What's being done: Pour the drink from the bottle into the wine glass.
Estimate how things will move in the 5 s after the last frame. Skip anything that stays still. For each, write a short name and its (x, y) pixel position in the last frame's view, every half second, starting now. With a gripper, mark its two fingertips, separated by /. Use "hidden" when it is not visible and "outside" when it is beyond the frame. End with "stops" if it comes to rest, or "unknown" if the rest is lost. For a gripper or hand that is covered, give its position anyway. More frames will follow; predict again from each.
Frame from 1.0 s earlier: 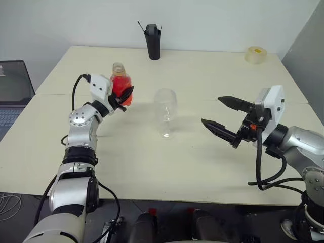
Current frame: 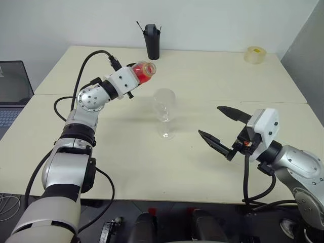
plastic bottle of red drink: (138, 74) (141, 76) (141, 75) (142, 74) (142, 74) (140, 73) (139, 73) (140, 69) (140, 69) (136, 71) (121, 84)
left gripper: (137, 63)/(143, 81) (146, 64)/(143, 83) (147, 63)/(142, 83) (148, 62)/(142, 82) (149, 63)/(141, 82) (147, 62)/(139, 82) (146, 61)/(138, 81) (145, 56)/(139, 77) (146, 55)/(139, 76) (141, 58)/(136, 77) (120, 76)/(125, 87)
right gripper: (217, 107)/(198, 130) (216, 105)/(197, 128) (216, 105)/(197, 128) (216, 104)/(197, 127) (214, 104)/(197, 127) (211, 105)/(195, 129) (210, 101)/(193, 126) (210, 100)/(193, 124) (208, 99)/(192, 123) (205, 97)/(188, 122) (192, 89)/(177, 115)

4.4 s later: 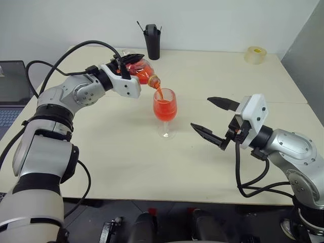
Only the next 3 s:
plastic bottle of red drink: (139, 68) (124, 82) (110, 95) (100, 104) stops
left gripper: (145, 55)/(138, 75) (124, 72)/(127, 85) (104, 90)/(117, 95) (90, 101)/(111, 102) (87, 104)/(111, 105) (83, 108)/(108, 110) (79, 111)/(101, 117)
right gripper: (207, 99)/(190, 123) (195, 90)/(179, 116) (183, 82)/(169, 109) (172, 80)/(160, 108) (169, 85)/(158, 112) (171, 84)/(160, 112) (174, 86)/(164, 113)

